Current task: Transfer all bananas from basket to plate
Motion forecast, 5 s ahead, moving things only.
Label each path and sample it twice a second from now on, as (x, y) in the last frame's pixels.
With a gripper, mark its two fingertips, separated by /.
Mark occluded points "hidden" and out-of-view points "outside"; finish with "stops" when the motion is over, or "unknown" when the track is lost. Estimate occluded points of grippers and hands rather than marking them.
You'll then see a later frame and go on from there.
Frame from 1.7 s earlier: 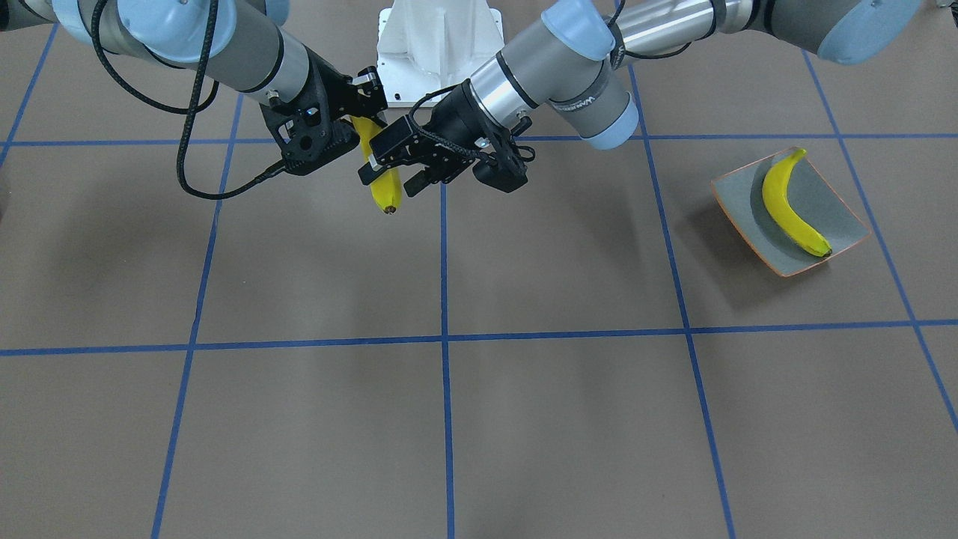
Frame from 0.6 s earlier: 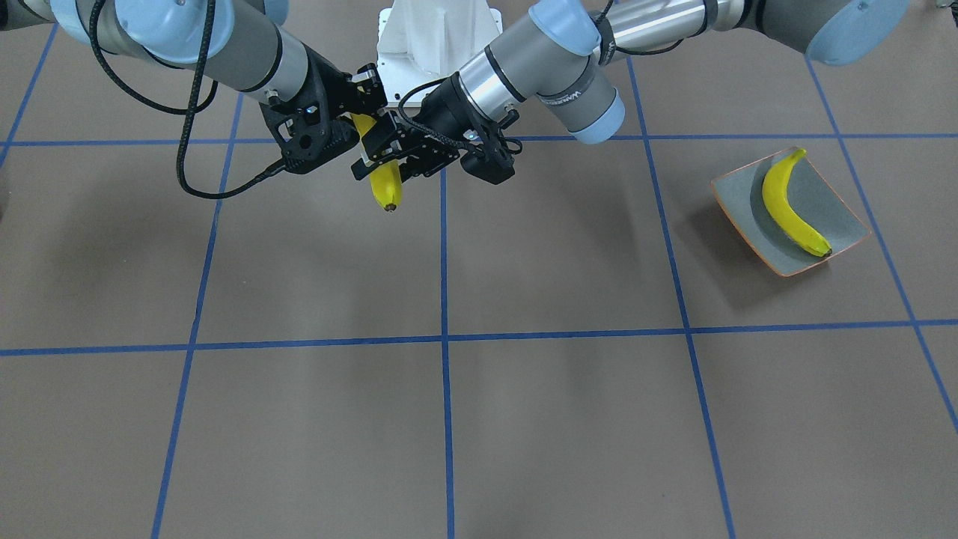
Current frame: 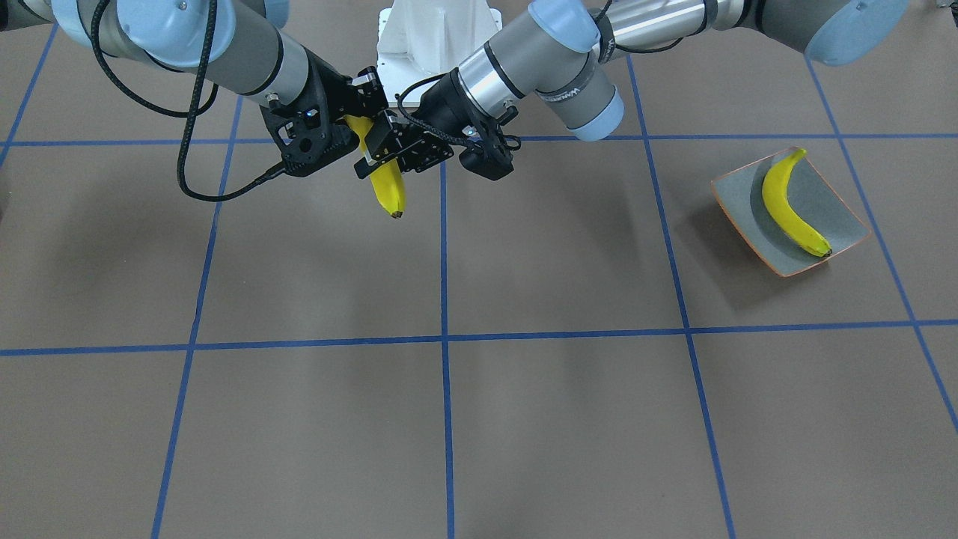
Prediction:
yellow banana: (382, 165) (381, 163) (380, 162) (443, 174) (527, 191) (612, 208) (713, 200) (775, 201) (792, 213) (776, 216) (762, 218)
robot's left gripper: (378, 180)/(358, 174) (379, 180)/(360, 174) (382, 185)/(364, 180) (391, 196)/(373, 192) (437, 223)/(420, 219) (598, 236)/(583, 234) (737, 216)/(725, 214) (777, 216)/(765, 214) (797, 231)/(784, 231) (794, 231)/(781, 231) (787, 224)/(769, 224)
robot's right gripper: (385, 123)/(362, 136) (395, 114)/(343, 140) (386, 110)/(333, 136) (354, 94)/(301, 123) (245, 153)/(187, 172) (128, 259)/(62, 269) (24, 286)/outside outside outside outside outside

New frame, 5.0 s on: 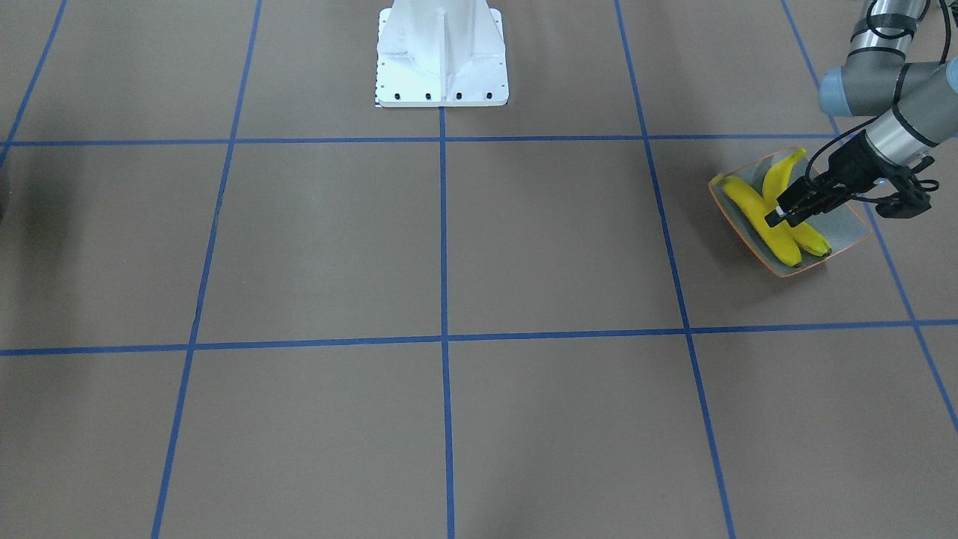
robot's left gripper: (785, 226)/(769, 225) (801, 217)/(769, 214) (822, 227)/(789, 222) (870, 258)/(828, 254) (888, 278)/(840, 275) (887, 279)/(839, 276) (880, 279)/(833, 276) (875, 279)/(827, 276) (868, 280)/(821, 276) stops

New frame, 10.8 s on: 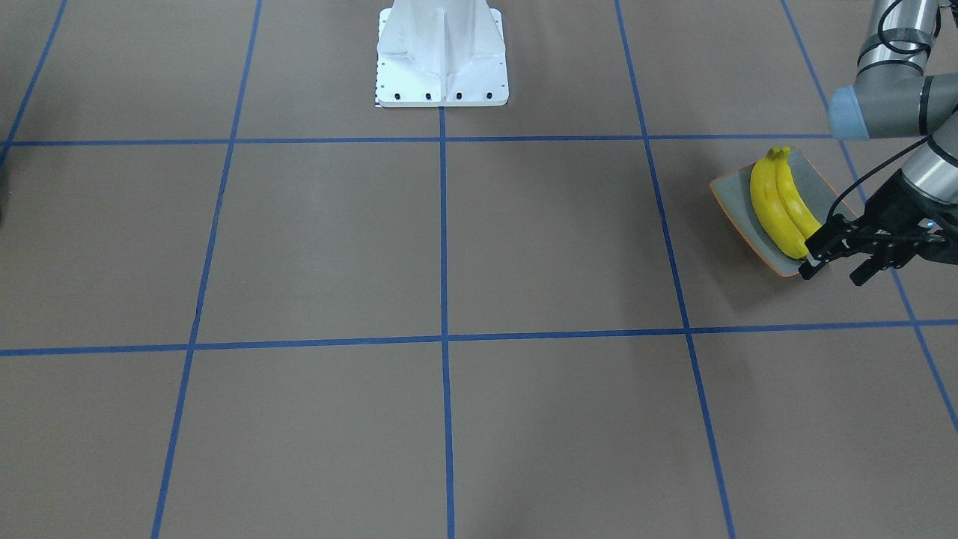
large yellow banana: hidden hidden hidden hidden (175, 344) (235, 291) (314, 221) (362, 175) (377, 154) stops
robot's left gripper: (853, 283)/(804, 276) (844, 285)/(796, 279) (827, 288)/(781, 284) (786, 299)/(743, 297) (702, 291)/(659, 288) (587, 264)/(544, 254) (505, 225)/(469, 207) (445, 195)/(408, 170) (429, 186)/(391, 162) (412, 180)/(374, 156) (400, 179)/(361, 155)
robot's right gripper: outside outside outside outside (145, 295)/(121, 304) (294, 226)/(274, 235) (347, 163)/(328, 173) (379, 111)/(361, 122) (389, 97)/(371, 109) stops

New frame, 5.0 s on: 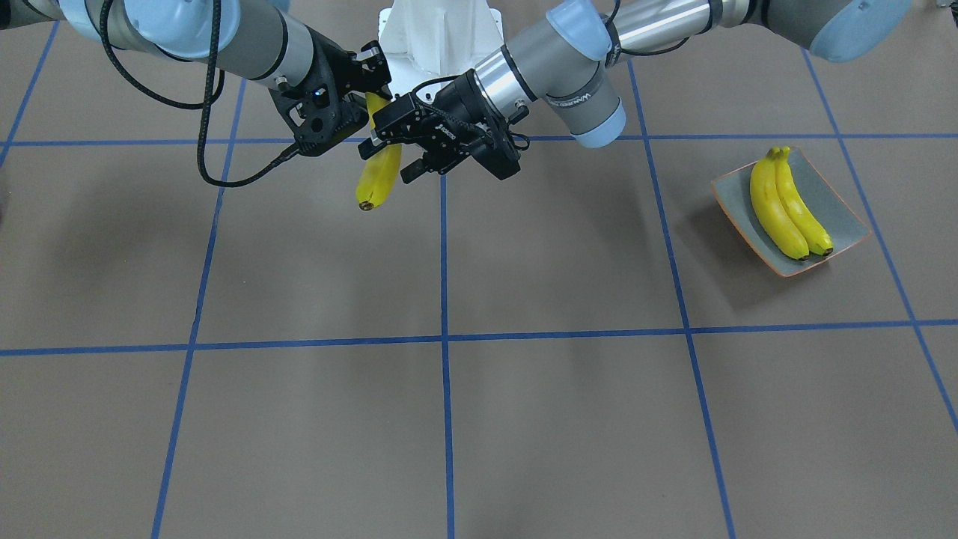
large yellow banana: (380, 150) (380, 150) (377, 153) (374, 157) (372, 160) (375, 159) (436, 178) (502, 200) (585, 215) (677, 225) (770, 235)
robot's left gripper: (401, 179)/(362, 155) (395, 177)/(357, 154) (384, 173)/(354, 156) (379, 169)/(358, 157) (379, 168)/(360, 158) (381, 170)/(363, 160) (389, 174)/(372, 164) (469, 202)/(454, 197) (611, 233)/(602, 233) (716, 240)/(710, 245) (775, 233)/(771, 240)
robot's right gripper: (389, 96)/(371, 108) (389, 96)/(371, 108) (387, 97)/(370, 110) (386, 100)/(367, 113) (398, 88)/(350, 117) (396, 87)/(346, 115) (376, 96)/(324, 123) (304, 140)/(250, 160) (251, 198)/(195, 206) (239, 218)/(182, 223) (230, 228)/(172, 230)

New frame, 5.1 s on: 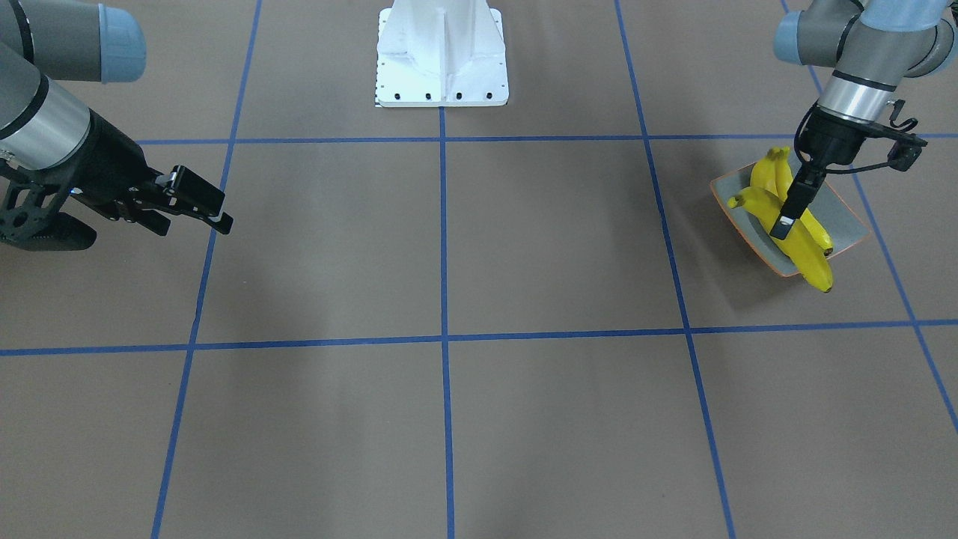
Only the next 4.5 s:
large yellow banana: (787, 237) (780, 229) (772, 222) (770, 218) stops
robot's left gripper: (780, 232)/(776, 239) (778, 226)/(773, 234) (769, 217)/(763, 225) (773, 210)/(765, 217) (776, 205)/(763, 217) (786, 196)/(767, 209) (828, 217)/(801, 233) (848, 239)/(809, 257) (844, 247)/(804, 266) (840, 255)/(800, 274)
robot's right gripper: (228, 229)/(171, 231) (224, 233)/(167, 234) (225, 235)/(168, 235) (226, 234)/(169, 235) (224, 235)/(167, 235) (216, 239)/(159, 239) (167, 249)/(108, 249) (7, 256)/outside outside outside

